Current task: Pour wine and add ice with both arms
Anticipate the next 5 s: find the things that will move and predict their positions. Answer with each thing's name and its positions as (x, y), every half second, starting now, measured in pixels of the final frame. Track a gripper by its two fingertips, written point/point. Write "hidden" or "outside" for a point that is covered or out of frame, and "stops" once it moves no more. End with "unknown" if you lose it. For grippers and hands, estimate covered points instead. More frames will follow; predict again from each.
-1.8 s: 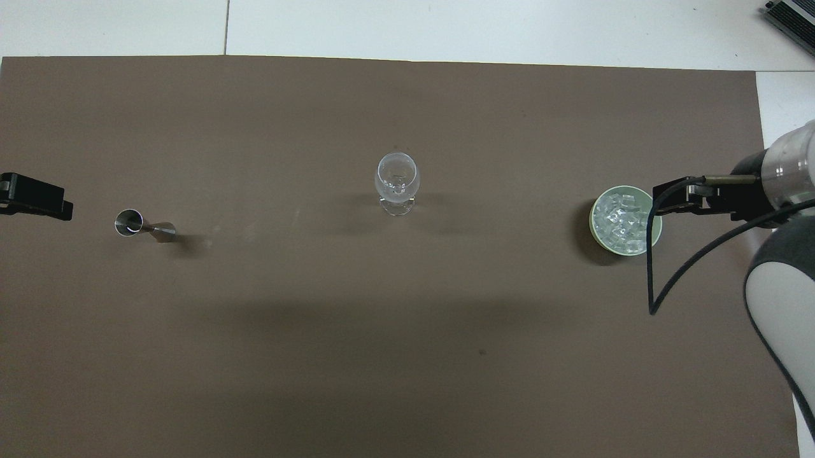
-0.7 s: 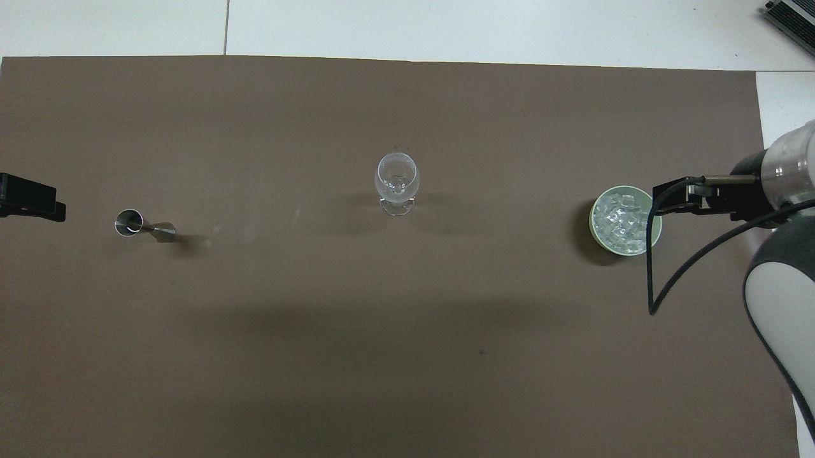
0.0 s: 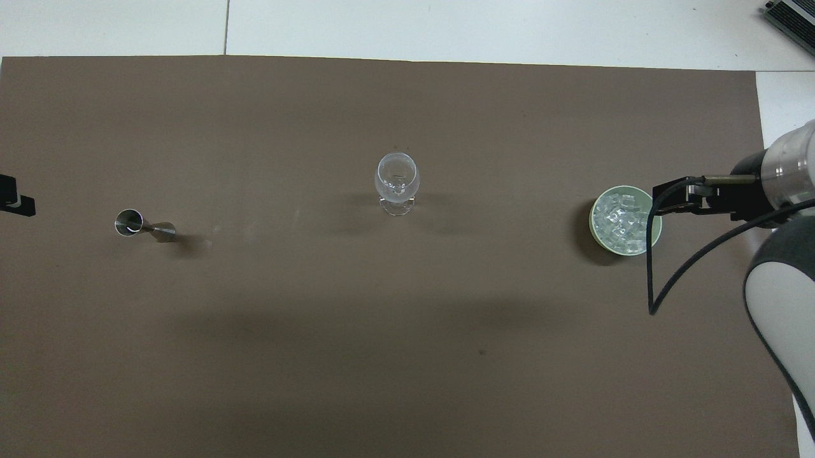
robot's left gripper: (26, 208)/outside (9, 211)/outside (36, 212)/outside (55, 229)/(27, 278) (51, 219)/(37, 277) (61, 218)/(55, 274) (82, 220)/(77, 272) (96, 218)/(93, 267) (111, 210)/(109, 257) (126, 206)/(124, 252) (137, 205)/(135, 250)

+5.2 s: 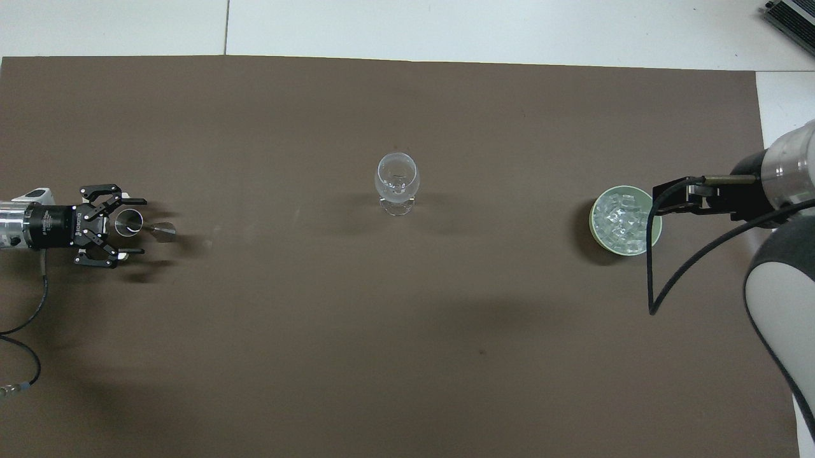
steel jigger: (145, 226) (145, 226) (145, 226) (145, 226) (145, 226) (145, 226) (145, 225) (148, 221) (155, 207) (177, 180) (221, 155)
robot's left gripper: (145, 205)/(142, 250) (147, 206)/(146, 249) (151, 208)/(149, 248) (154, 211)/(153, 246) (155, 215)/(154, 242) (155, 222)/(155, 236) (154, 222)/(154, 233) (156, 217)/(156, 228) (163, 207)/(163, 218) (183, 176)/(183, 187) (231, 152)/(232, 164)

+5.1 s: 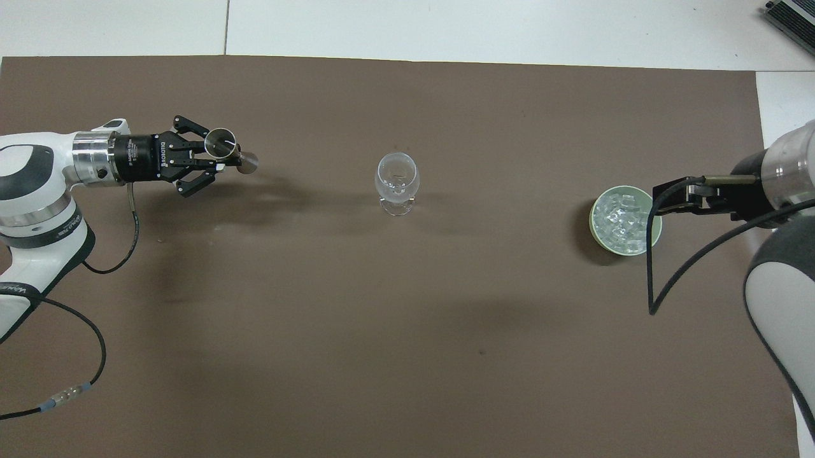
steel jigger: (229, 150) (272, 138) (307, 132) (330, 130) (349, 133) (362, 136) (362, 136) (364, 143) (365, 149) (369, 153) (367, 156)
robot's left gripper: (240, 148)/(240, 160) (279, 136)/(280, 147) (311, 132)/(312, 144) (327, 127)/(329, 140) (344, 134)/(347, 146) (359, 135)/(362, 148) (353, 127)/(356, 139) (360, 135)/(363, 147) (357, 136)/(359, 148) (363, 141)/(365, 153) (362, 144)/(363, 156)

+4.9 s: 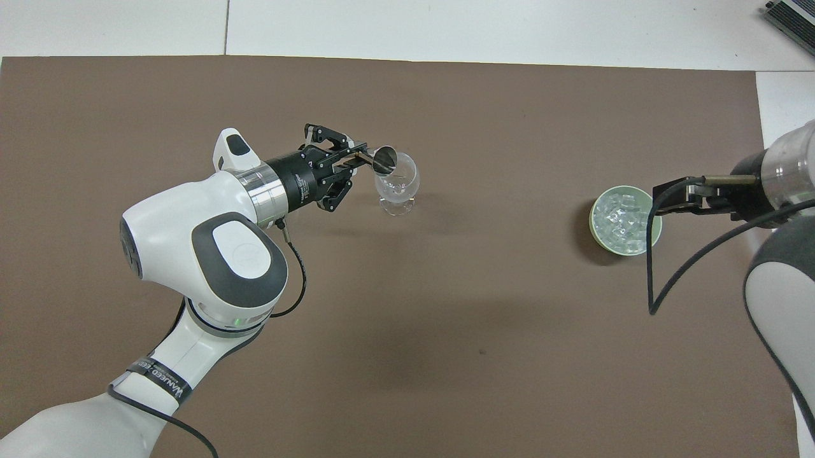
steel jigger: (368, 155) (365, 156) (362, 153) (364, 152) (364, 147) (364, 144) (366, 142) stops
robot's left gripper: (362, 143)/(364, 155) (360, 144)/(361, 156) (356, 141)/(357, 152) (359, 140)/(360, 152) (360, 136)/(361, 148) (359, 132)/(359, 144) (361, 130)/(361, 141) (366, 131)/(365, 142) stops

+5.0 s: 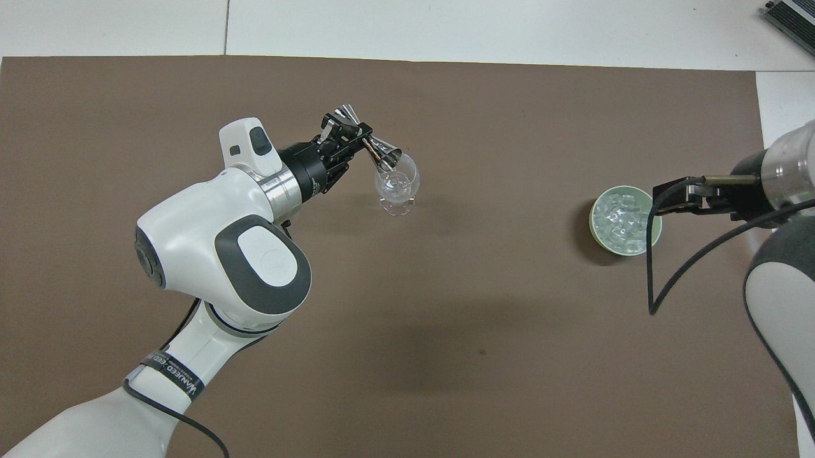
steel jigger: (369, 139) (371, 137) (375, 134) (379, 134) (379, 133) (379, 132) (379, 132) (365, 128) (314, 132) (243, 160) (186, 191)
robot's left gripper: (367, 126)/(364, 136) (370, 126)/(367, 136) (373, 122)/(369, 131) (379, 123)/(374, 132) (380, 123)/(374, 131) (380, 122)/(374, 130) (380, 122)/(374, 129) (374, 117)/(369, 126) (315, 111)/(314, 123) (242, 148)/(242, 161) (197, 182)/(198, 194)

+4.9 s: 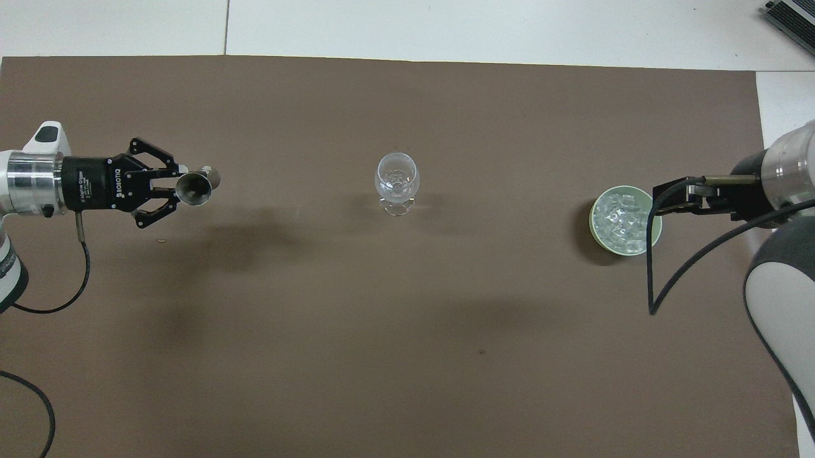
steel jigger: (197, 186) (152, 204) (131, 218) (134, 224) (140, 230) (143, 232) (145, 233) stops
robot's left gripper: (207, 175)/(208, 187) (167, 197)/(167, 210) (143, 214)/(143, 226) (144, 222)/(145, 233) (150, 229)/(150, 240) (151, 228)/(151, 239) (154, 229)/(154, 240) stops

